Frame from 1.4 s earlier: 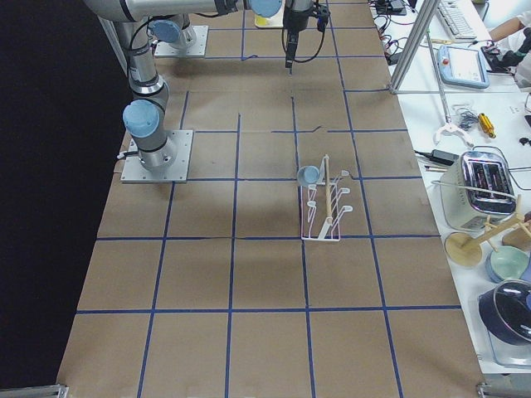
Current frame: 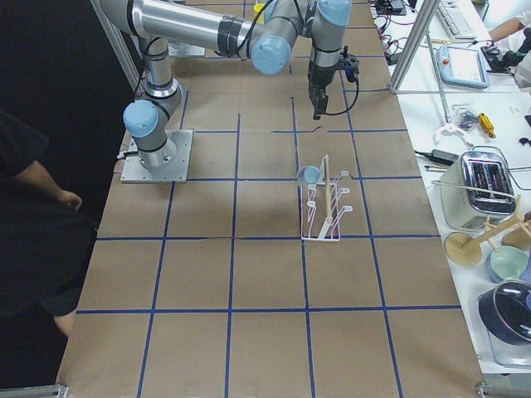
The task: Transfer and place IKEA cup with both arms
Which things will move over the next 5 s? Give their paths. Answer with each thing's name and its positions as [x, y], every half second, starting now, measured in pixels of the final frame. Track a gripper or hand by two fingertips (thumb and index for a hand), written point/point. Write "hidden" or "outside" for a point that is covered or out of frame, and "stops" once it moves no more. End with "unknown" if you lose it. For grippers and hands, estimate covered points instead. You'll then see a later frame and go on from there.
light blue cup: [309, 175] [309, 175] [309, 175] [309, 175] [309, 175] [309, 175] [309, 175] [309, 176] [309, 175] [309, 174] [309, 164]
human hand: [80, 201]/[76, 211] [81, 154]/[78, 163] [82, 107]/[80, 115] [82, 84]/[80, 90] outside outside outside outside outside outside outside
robot's right gripper: [315, 110]/[320, 130] [315, 149]/[321, 171] [311, 159]/[316, 180] [308, 159]/[313, 181] [303, 161]/[308, 182] [304, 163]/[309, 184] [308, 163]/[313, 184] [309, 165]/[313, 181] [310, 164]/[314, 180] [311, 162]/[315, 176] [313, 152]/[317, 167]

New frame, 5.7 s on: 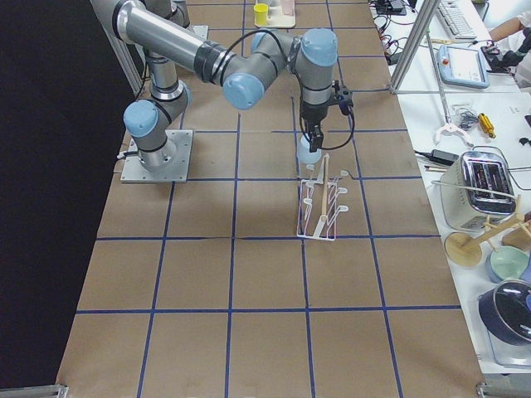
light blue cup: [309, 150] [290, 85] hidden hidden hidden hidden hidden hidden hidden hidden hidden
robot's right gripper: [300, 105]/[304, 122] [290, 54]/[292, 74] [291, 9]/[289, 29] outside/[285, 12] stops

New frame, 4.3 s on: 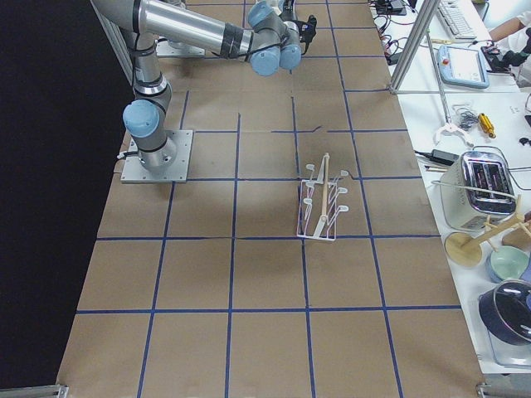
robot's left gripper: outside outside outside outside outside outside outside outside [280, 4]/[279, 4] [279, 8]/[279, 8] [282, 4]/[279, 9]
robot's right gripper: outside/[284, 10] outside/[284, 10] outside/[284, 11] outside/[287, 15] [296, 10]/[292, 35] [298, 25]/[297, 51] [298, 42]/[300, 60] [300, 49]/[302, 65] [304, 53]/[303, 70] stops

